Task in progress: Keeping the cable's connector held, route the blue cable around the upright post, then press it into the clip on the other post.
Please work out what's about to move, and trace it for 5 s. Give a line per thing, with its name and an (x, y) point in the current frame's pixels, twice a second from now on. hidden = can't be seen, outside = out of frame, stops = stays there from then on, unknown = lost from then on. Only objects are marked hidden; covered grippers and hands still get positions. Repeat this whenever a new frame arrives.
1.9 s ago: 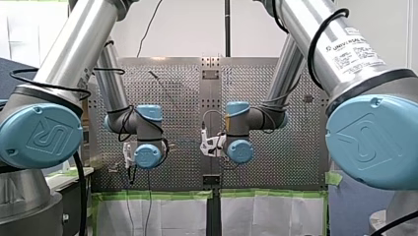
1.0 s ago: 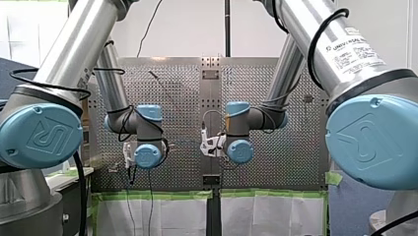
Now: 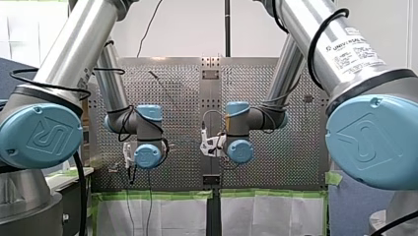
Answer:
robot's left gripper: (164, 144) (164, 144) (164, 144) (164, 144) (164, 144) (164, 144) (164, 144) (164, 144) (161, 155) (158, 164) (162, 153)
robot's right gripper: (224, 139) (224, 139) (224, 139) (224, 139) (224, 139) (224, 139) (224, 139) (224, 139) (227, 155) (228, 163) (222, 142)

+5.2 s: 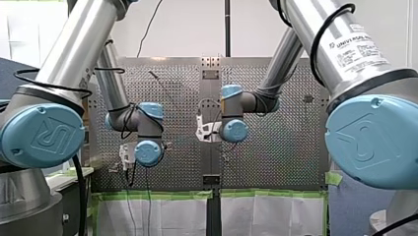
blue cable: (149, 188) (150, 176) (148, 167) (141, 158) (139, 151) (131, 145) (122, 141) (119, 141) (119, 144) (125, 146) (135, 148)
robot's left gripper: (159, 146) (160, 121) (156, 104) (153, 75) (147, 48) (142, 40) (138, 53) (131, 69) (132, 74) (141, 79) (144, 85)
robot's right gripper: (218, 131) (218, 106) (215, 85) (208, 83) (205, 70) (203, 65) (203, 69) (206, 59) (208, 66) (208, 76) (209, 85)

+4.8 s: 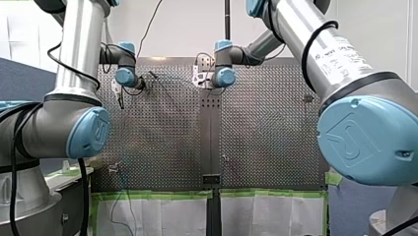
blue cable: (129, 147) (144, 150) (152, 152) (152, 153) (154, 152) (159, 150) (160, 149) stops
robot's left gripper: (144, 84) (141, 84) (147, 84) (150, 87) (151, 89) (150, 92) stops
robot's right gripper: (208, 83) (209, 86) (208, 89) (209, 106) (212, 126) (211, 152) (216, 172) (221, 196) (232, 208) (242, 216) (247, 213)

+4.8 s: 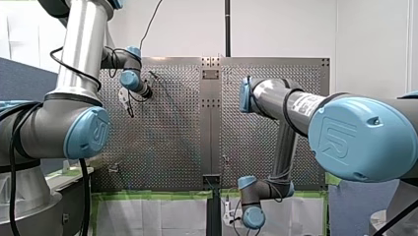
robot's left gripper: (150, 93) (150, 93) (150, 93) (150, 93) (149, 93) (148, 94) (142, 90) (147, 87) (145, 86) (149, 85) (145, 85)
robot's right gripper: (245, 219) (249, 202) (256, 189) (255, 175) (257, 168) stops

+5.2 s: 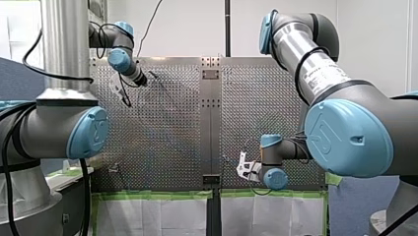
robot's left gripper: (144, 80) (140, 67) (143, 60) (151, 70) (150, 63) (147, 67) (143, 67) (146, 66) (161, 59) (173, 70) (171, 84)

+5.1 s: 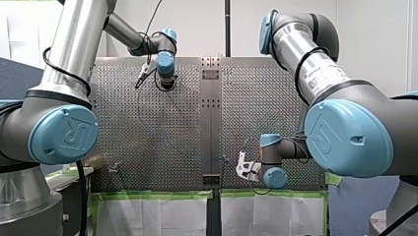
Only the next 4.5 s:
robot's left gripper: (171, 85) (167, 86) (164, 93) (165, 104) (164, 111) (164, 120) (166, 132) (171, 142) (178, 145) (183, 149)

